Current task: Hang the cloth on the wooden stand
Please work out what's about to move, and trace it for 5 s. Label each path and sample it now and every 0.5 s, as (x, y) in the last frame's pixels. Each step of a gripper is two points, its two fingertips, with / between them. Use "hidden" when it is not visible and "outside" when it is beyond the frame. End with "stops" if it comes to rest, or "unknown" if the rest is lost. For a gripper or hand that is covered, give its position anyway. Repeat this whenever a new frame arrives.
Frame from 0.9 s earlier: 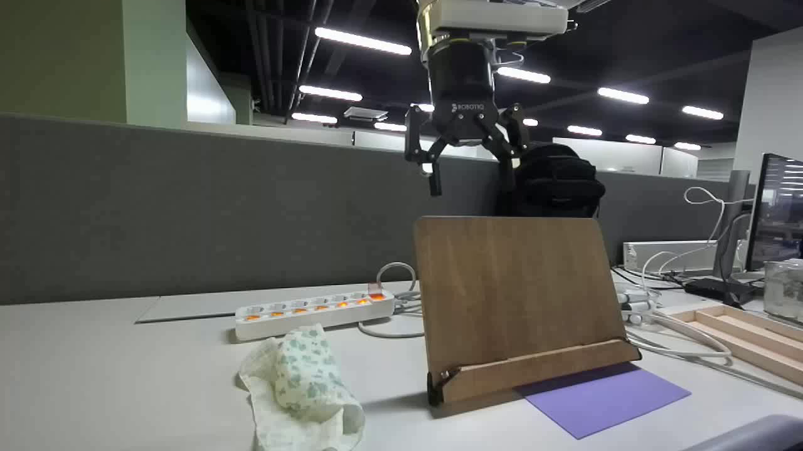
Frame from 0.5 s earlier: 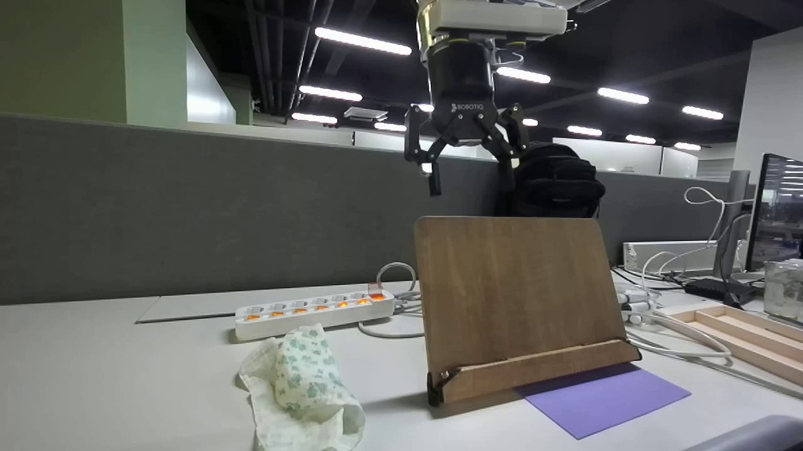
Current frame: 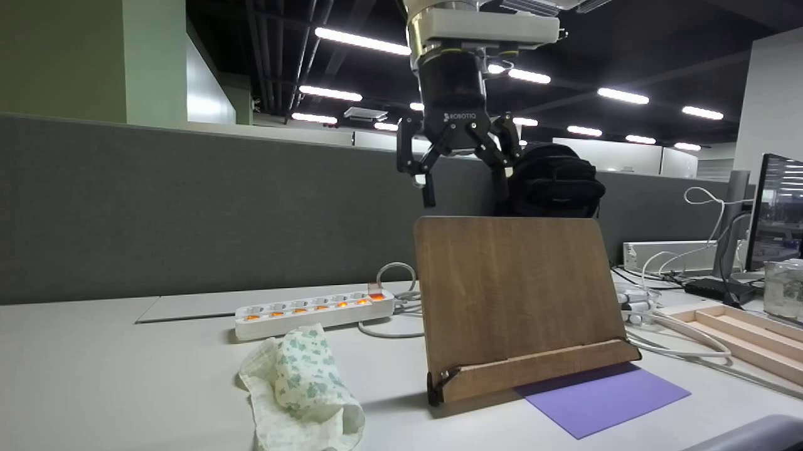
green patterned cloth: (302, 392) (302, 392) (302, 392) (302, 392) (302, 393) (302, 394) (299, 376) (294, 348) (289, 320) (324, 231) (365, 162)
black two-finger gripper: (430, 207)/(502, 200) (352, 283)/(430, 267) (330, 335)/(409, 317) (313, 385)/(392, 365) (312, 410)/(385, 387) (330, 418)/(371, 403) (330, 380)/(353, 372) (320, 322)/(334, 316) (309, 263)/(316, 261) (331, 151)/(336, 151) (368, 95)/(373, 95)

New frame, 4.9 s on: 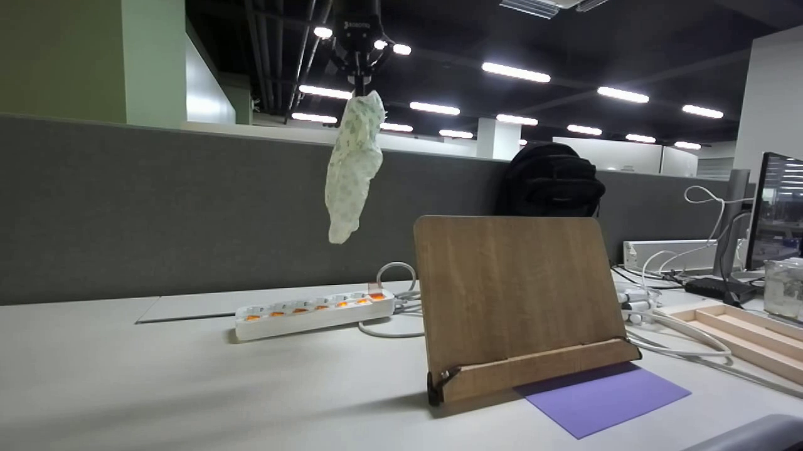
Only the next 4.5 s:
green patterned cloth: (353, 165) (400, 151) (431, 172) (451, 188) (459, 185) (504, 176) (516, 197) (524, 228) (516, 247) (504, 257)
black two-finger gripper: (358, 101)/(363, 101) (398, 76)/(403, 76) (432, 97)/(437, 97) (455, 113)/(460, 113) (468, 109)/(473, 109) (513, 101)/(518, 101) (540, 139)/(546, 138) (550, 168)/(570, 166) (536, 172)/(581, 167) (519, 168)/(585, 158)

